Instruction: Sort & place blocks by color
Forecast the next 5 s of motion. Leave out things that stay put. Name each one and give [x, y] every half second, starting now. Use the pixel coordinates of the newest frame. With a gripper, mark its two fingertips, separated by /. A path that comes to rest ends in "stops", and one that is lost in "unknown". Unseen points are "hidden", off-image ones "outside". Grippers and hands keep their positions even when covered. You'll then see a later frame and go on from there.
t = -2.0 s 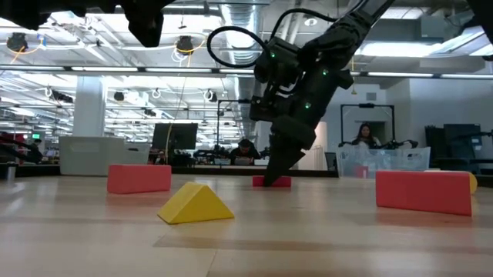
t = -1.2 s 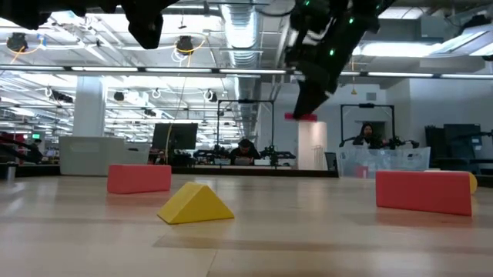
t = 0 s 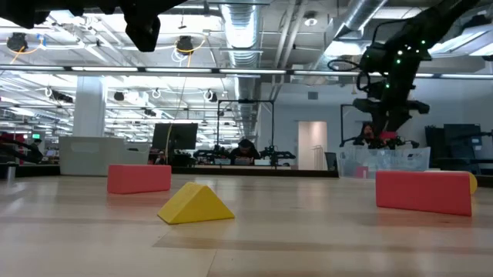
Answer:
flat red block: [387, 135] [375, 158] [364, 170] [361, 172] [359, 172] [354, 172] stops
robot's left gripper: outside outside outside outside outside [190, 2]/outside [190, 2]/outside [185, 7]/outside [156, 97]/[154, 78] [133, 118]/[132, 98] [158, 96]/[157, 78]
robot's right gripper: [371, 135]/[381, 135] [362, 161]/[372, 161] [354, 171]/[364, 171] [357, 172]/[369, 173] [357, 173]/[371, 173] [349, 154]/[365, 156] [338, 106]/[350, 112] [312, 72]/[321, 81] [303, 66]/[314, 74] [309, 55]/[321, 61] [312, 48]/[323, 56]

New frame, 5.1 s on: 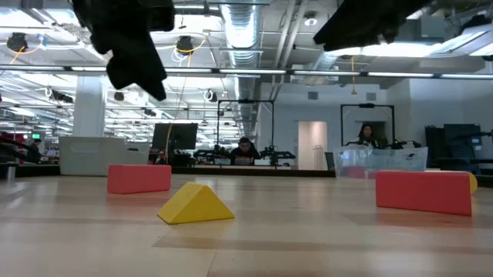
red rectangular block: [139, 178] [139, 178] [139, 178] [139, 178] [130, 171] [77, 115] [0, 28] hidden hidden hidden hidden
robot's left gripper: [161, 96]/[161, 78] [139, 142]/[133, 138] [142, 142]/[139, 136] [143, 168]/[144, 166] [133, 185]/[132, 188] [71, 123]/[64, 119] outside outside outside outside outside
robot's right gripper: [316, 41]/[326, 49] [336, 11]/[342, 25] [335, 14]/[341, 27] [335, 15]/[342, 29] [335, 18]/[342, 31] [335, 24]/[343, 36] [337, 27]/[345, 39] stops

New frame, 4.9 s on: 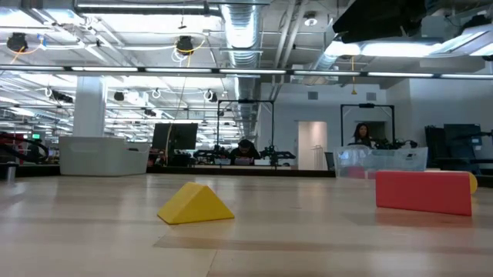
robot's left gripper: outside outside [72, 16]/outside outside outside outside outside outside outside outside [190, 0]/outside
robot's right gripper: [334, 30]/[343, 41] [334, 30]/[343, 41] [334, 29]/[343, 41] [334, 30]/[343, 41] [335, 32]/[342, 49] [341, 53]/[346, 70] [400, 74]/[403, 90] [438, 58]/[434, 80] [472, 117]/[460, 127] [473, 142]/[471, 136] [420, 140]/[431, 138]

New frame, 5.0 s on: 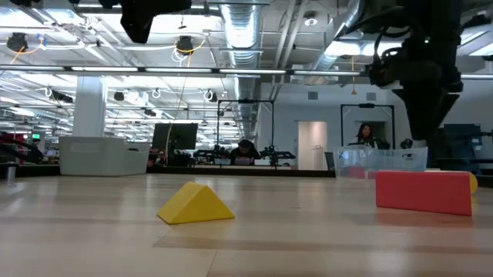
yellow triangular block: [195, 205] [195, 205] [195, 205] [195, 205] [195, 205] [196, 205] [195, 207] [178, 178] [170, 99] [141, 98] hidden
robot's left gripper: [190, 0]/outside [178, 30]/outside [204, 143]/[185, 122] [190, 197]/[183, 193] [188, 191]/[193, 176] [203, 171]/[208, 150] [214, 210]/[224, 224] [175, 189]/[169, 196] [187, 88]/[185, 88] [151, 97]/[153, 97] [123, 133]/[128, 134]
robot's right gripper: [420, 140]/[431, 138] [396, 120]/[408, 123] [396, 115]/[406, 120] [395, 112]/[405, 117] [393, 111]/[402, 116] [391, 111]/[401, 116] [391, 110]/[401, 116] [390, 110]/[400, 115] [383, 107]/[393, 113] [379, 105]/[390, 112] [366, 98]/[376, 107]

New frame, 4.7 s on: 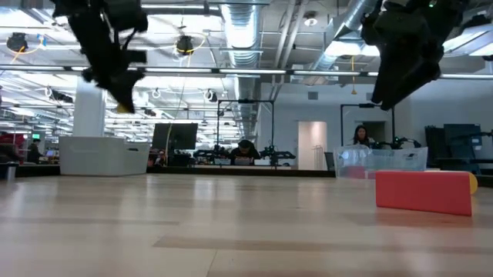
robot's left gripper: [127, 109]/[131, 111] [119, 147]/[125, 147] [113, 161]/[122, 164] [120, 144]/[129, 146] [145, 70]/[150, 63] [159, 16]/[156, 2] [167, 13]/outside [173, 31]/[168, 15] [171, 29]/[166, 13] [171, 29]/[166, 13] [174, 26]/[170, 10]
robot's right gripper: [374, 102]/[384, 110] [366, 98]/[377, 107] [366, 97]/[376, 106] [367, 98]/[377, 107] [371, 101]/[381, 111] outside outside outside outside outside [306, 71]/[312, 80]

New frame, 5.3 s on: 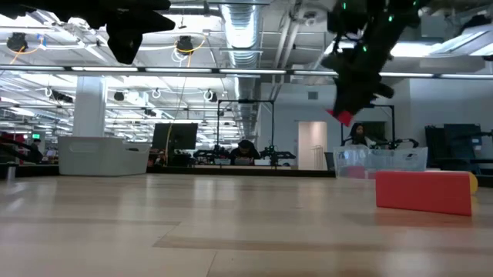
red angular block: [340, 116] [362, 142] [384, 167] [381, 170] [378, 172] stops
robot's left gripper: [173, 23]/[169, 7] [174, 23]/[170, 7] [173, 24]/[170, 8] [173, 25]/[169, 9] [173, 25]/[169, 9] [173, 25]/[169, 9] [173, 25]/[169, 9] [174, 27]/[171, 12] [173, 32]/[171, 17] [169, 44]/[167, 30] [169, 44]/[167, 31]
robot's right gripper: [332, 115]/[340, 118] [369, 138]/[378, 138] [373, 169]/[382, 168] [373, 173]/[386, 171] [374, 153]/[392, 151] [361, 113]/[375, 115] [351, 96]/[365, 98] [323, 126]/[339, 126] [318, 142]/[334, 140] [315, 138]/[331, 137] [316, 138]/[332, 137]

